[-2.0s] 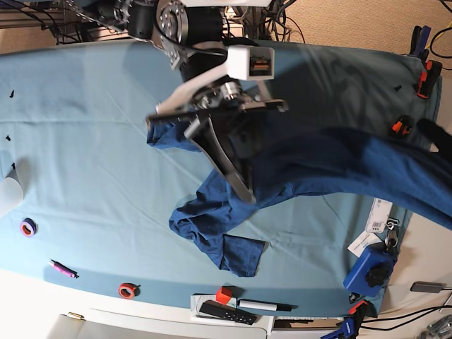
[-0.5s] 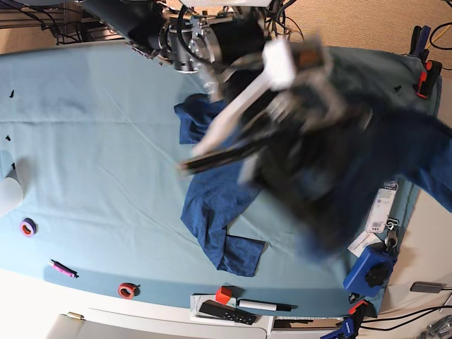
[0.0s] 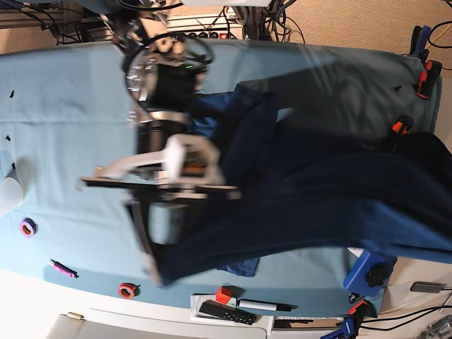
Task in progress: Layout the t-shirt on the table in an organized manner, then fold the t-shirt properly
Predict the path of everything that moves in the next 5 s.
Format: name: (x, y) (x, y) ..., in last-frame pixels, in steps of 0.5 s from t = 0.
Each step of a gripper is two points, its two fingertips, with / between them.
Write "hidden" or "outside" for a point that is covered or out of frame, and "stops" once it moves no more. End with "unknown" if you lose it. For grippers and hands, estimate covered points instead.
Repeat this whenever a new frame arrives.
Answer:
blue long-sleeved t-shirt: (307, 191) (272, 179) (230, 189) (226, 198) (222, 191) (225, 185) (228, 180) (232, 182) (237, 195) (237, 209) (237, 216)
robot's right gripper: (155, 277)/(153, 277) (75, 223)/(74, 223) outside outside outside outside outside outside outside outside outside

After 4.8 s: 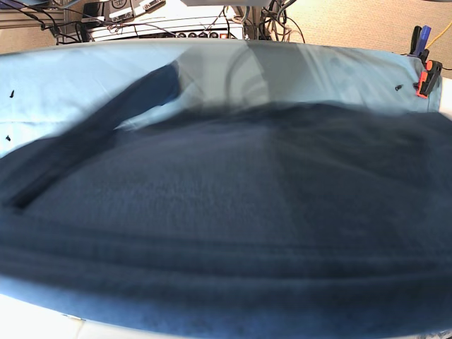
blue long-sleeved t-shirt: (237, 215) (237, 218) (140, 184) (59, 167) (45, 169) (52, 169) (104, 177) (184, 189) (215, 207) (203, 215) (196, 214)
robot's left gripper: outside outside outside outside (318, 199)/(316, 198) (251, 144)/(242, 131) (249, 116)/(240, 104) (254, 118)/(245, 106) (257, 106)/(248, 94) (254, 105)/(245, 93) (278, 141)/(260, 124)
robot's right gripper: outside outside outside outside outside outside (30, 250)/(28, 250) (230, 301)/(229, 302) outside outside outside

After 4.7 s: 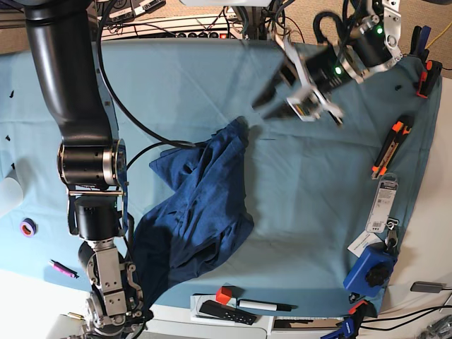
blue long-sleeved t-shirt: (196, 214) (196, 215) (196, 215) (196, 217) (209, 219) (220, 214) (233, 209) (242, 201) (252, 189) (261, 177) (282, 166)
robot's left gripper: (267, 121)/(258, 110) (249, 130)/(234, 113) (250, 161)/(234, 145) (256, 171)/(255, 170) (319, 221)/(317, 219) (352, 237)/(350, 236) (401, 253)/(399, 252) outside outside outside outside
robot's right gripper: outside outside outside (94, 338)/(93, 338) (59, 289)/(58, 290) (45, 294)/(45, 294) (53, 250)/(52, 250) (30, 205)/(29, 205) (13, 197)/(12, 197) (62, 205)/(61, 205) (120, 206)/(119, 207)

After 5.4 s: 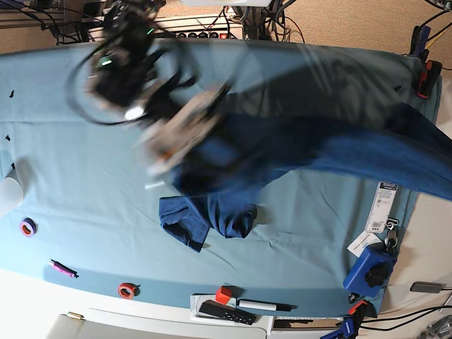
blue long-sleeved t-shirt: (293, 159) (318, 152) (323, 144) (323, 143) (303, 151) (273, 162) (247, 171) (230, 199) (218, 225) (216, 248) (213, 247)
robot's left gripper: outside outside outside outside outside outside outside (405, 277)/(403, 277) outside outside (359, 315)/(358, 315)
robot's right gripper: (256, 175)/(255, 176) (325, 162)/(324, 164) (374, 111)/(374, 113) (344, 151)/(343, 152) (134, 223)/(133, 223) (29, 194)/(28, 194) (31, 187)/(30, 187) (14, 196)/(13, 195) (23, 259)/(22, 259) (25, 319)/(24, 319) (35, 279)/(34, 279)

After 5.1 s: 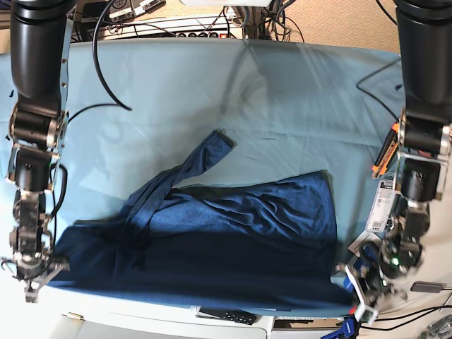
blue long-sleeved t-shirt: (212, 244) (212, 227) stops
robot's left gripper: (357, 307)/(355, 306) (344, 314)/(320, 303) (372, 294)/(352, 281) (350, 250)/(335, 230) (356, 266)/(340, 247) (357, 266)/(341, 247) (358, 267)/(342, 248) stops
robot's right gripper: (37, 272)/(36, 272) (36, 268)/(20, 265) (24, 240)/(8, 239) (43, 190)/(31, 201) (77, 211)/(68, 224) (78, 226)/(68, 238) (74, 217)/(64, 229) (96, 224)/(88, 234) (83, 227)/(79, 231) (73, 220)/(63, 228) (80, 219)/(70, 226)

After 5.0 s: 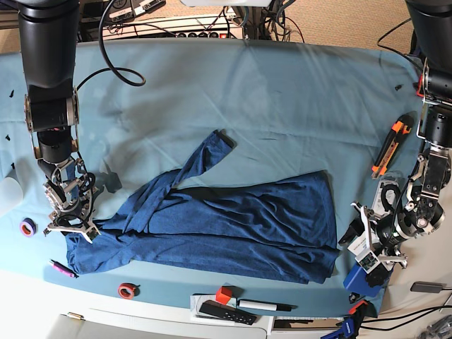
robot's left gripper: (360, 268)/(344, 250) (360, 268)/(344, 250) (363, 271)/(346, 253) (364, 271)/(347, 254) (369, 281)/(351, 264) (369, 281)/(351, 264) (369, 280)/(352, 262) stops
robot's right gripper: (80, 219)/(70, 226) (71, 227)/(70, 227) (92, 215)/(86, 219) (112, 230)/(105, 234) (80, 237)/(69, 236) (85, 223)/(75, 215) (109, 226)/(94, 219) (101, 241)/(85, 234) (93, 241)/(77, 234) (92, 231)/(76, 224) (84, 227)/(84, 227)

